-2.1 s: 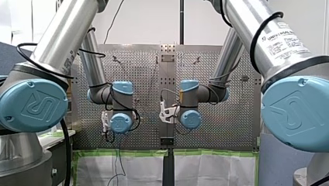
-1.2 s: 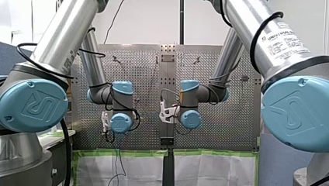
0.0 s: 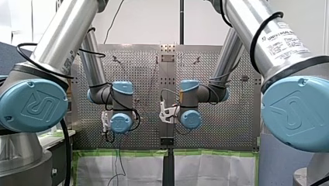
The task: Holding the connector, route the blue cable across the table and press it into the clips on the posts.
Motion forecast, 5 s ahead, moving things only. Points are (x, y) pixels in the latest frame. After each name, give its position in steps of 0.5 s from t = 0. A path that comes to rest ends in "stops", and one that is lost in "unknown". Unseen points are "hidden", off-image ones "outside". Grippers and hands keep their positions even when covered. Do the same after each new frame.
blue cable with connector: (120, 144) (120, 145) (120, 147) (119, 147) (117, 146) (117, 143) (114, 135) (111, 129) (105, 125) (98, 120) (94, 117)
robot's left gripper: (134, 112) (133, 115) (132, 119) (132, 119) (132, 119) (128, 114) (126, 97) (120, 86) (115, 75) (110, 59) (110, 59)
robot's right gripper: (176, 111) (176, 111) (176, 111) (178, 123) (180, 132) (174, 117) (163, 92) (157, 78) (150, 74) (146, 71) (143, 68)

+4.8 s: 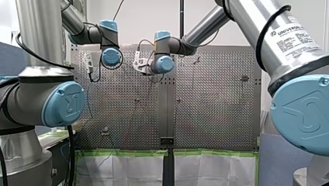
robot's left gripper: (110, 57) (108, 59) (107, 58) (106, 57) (105, 60) (104, 63) (104, 66) (105, 65) (107, 60) (113, 59) (120, 59)
robot's right gripper: (144, 71) (142, 66) (141, 60) (138, 57) (139, 53) (140, 57) (142, 60) (143, 61) stops

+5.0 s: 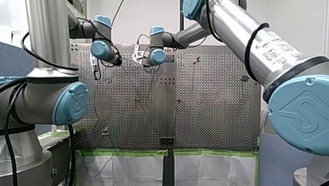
blue cable with connector: (97, 116) (98, 116) (98, 116) (96, 115) (95, 115) (95, 116) (96, 122) (102, 125) (110, 128) (107, 127) (105, 126)
robot's left gripper: (120, 59) (124, 59) (126, 62) (125, 63) (124, 64) (124, 70) (124, 86) (124, 90) (124, 91) (125, 95) (126, 100)
robot's right gripper: (144, 63) (145, 63) (145, 63) (145, 63) (145, 63) (145, 69) (147, 83) (148, 90) (151, 94) (153, 96) (153, 98)

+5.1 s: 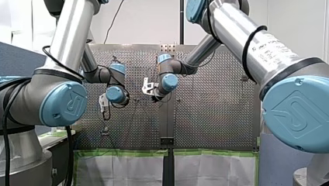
blue cable with connector: (105, 125) (104, 124) (104, 123) (104, 122) (104, 122) (105, 121) (105, 120) (106, 120) (107, 119) (108, 117) (109, 116)
robot's left gripper: (126, 99) (124, 103) (124, 100) (123, 98) (123, 103) (124, 105) (126, 102) (127, 99) (130, 95) (140, 95) (144, 101)
robot's right gripper: (154, 99) (154, 101) (154, 100) (159, 100) (162, 100) (163, 100) (165, 100) stops

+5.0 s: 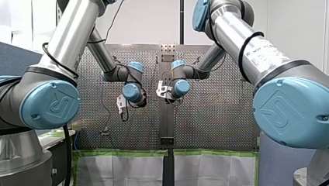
blue cable with connector: (109, 116) (109, 115) (109, 115) (109, 115) (110, 115) (110, 113) (112, 109) (114, 104) (117, 99) (119, 97) (120, 97)
robot's left gripper: (144, 101) (148, 96) (150, 100) (151, 103) (150, 102) (150, 101) (150, 91) (150, 78) (149, 64) (148, 55) (149, 60)
robot's right gripper: (167, 100) (168, 100) (168, 100) (168, 100) (169, 100) (170, 96) (172, 82) (174, 75) (175, 59) stops

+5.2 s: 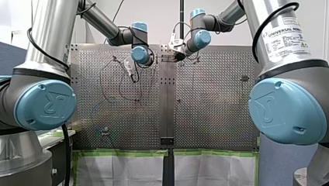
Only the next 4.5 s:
robot's left gripper: (149, 60) (148, 60) (147, 64) (146, 65) (146, 60) (148, 59) (151, 54) (160, 49) (168, 50) (168, 56)
robot's right gripper: (175, 58) (176, 58) (181, 59) (182, 58) (182, 58) (182, 58) (183, 58) (186, 59) stops

